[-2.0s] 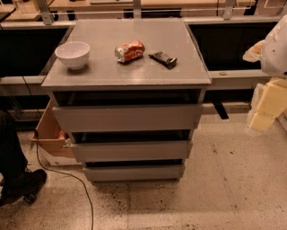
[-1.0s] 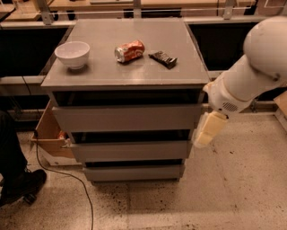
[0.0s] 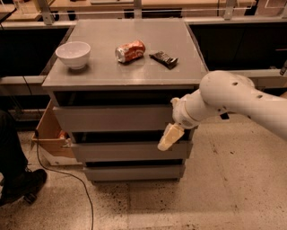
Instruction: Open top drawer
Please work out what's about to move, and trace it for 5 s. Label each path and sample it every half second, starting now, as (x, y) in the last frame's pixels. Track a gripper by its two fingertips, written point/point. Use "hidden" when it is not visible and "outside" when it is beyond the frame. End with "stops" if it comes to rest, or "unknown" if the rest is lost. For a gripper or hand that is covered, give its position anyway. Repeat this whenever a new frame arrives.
gray drawer: (128, 111) (128, 111) (128, 111) (128, 112) (128, 112) (127, 119) (127, 125) stops
robot gripper with yellow fingers: (171, 101)/(161, 149) (166, 98)/(155, 144) (160, 96)/(150, 139) (155, 97)/(146, 133) (151, 103)/(144, 126) (150, 114)/(146, 134) (154, 111)/(151, 146) (155, 120)/(156, 165) (156, 128)/(160, 183) (157, 124)/(161, 178) (159, 120)/(161, 173)

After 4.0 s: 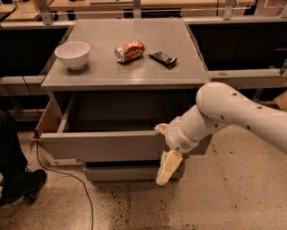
gray drawer: (127, 127) (127, 127) (127, 127) (127, 127) (127, 127) (127, 130) (127, 133) (127, 136) stops
robot gripper with yellow fingers: (156, 128)/(160, 183) (157, 124)/(161, 178) (159, 120)/(161, 173) (159, 119)/(161, 171) (157, 124)/(158, 175) (157, 131)/(160, 185) (157, 143)/(162, 191) (158, 159)/(163, 191) (164, 167)/(165, 172) (166, 150)/(167, 154) (162, 140)/(163, 144)

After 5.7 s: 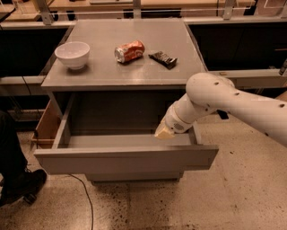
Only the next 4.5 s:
gray drawer: (127, 136) (127, 138) (127, 140) (127, 142) (126, 146) (126, 149) (126, 151) (126, 154) stops
robot gripper with yellow fingers: (156, 133)/(157, 137) (155, 140)/(156, 143) (155, 146)/(156, 149) (155, 152)/(156, 155) (157, 157)/(158, 160) (158, 164)/(160, 167) (160, 170)/(161, 173) (159, 173)/(161, 176) (160, 179)/(162, 182) (181, 148)/(183, 152)

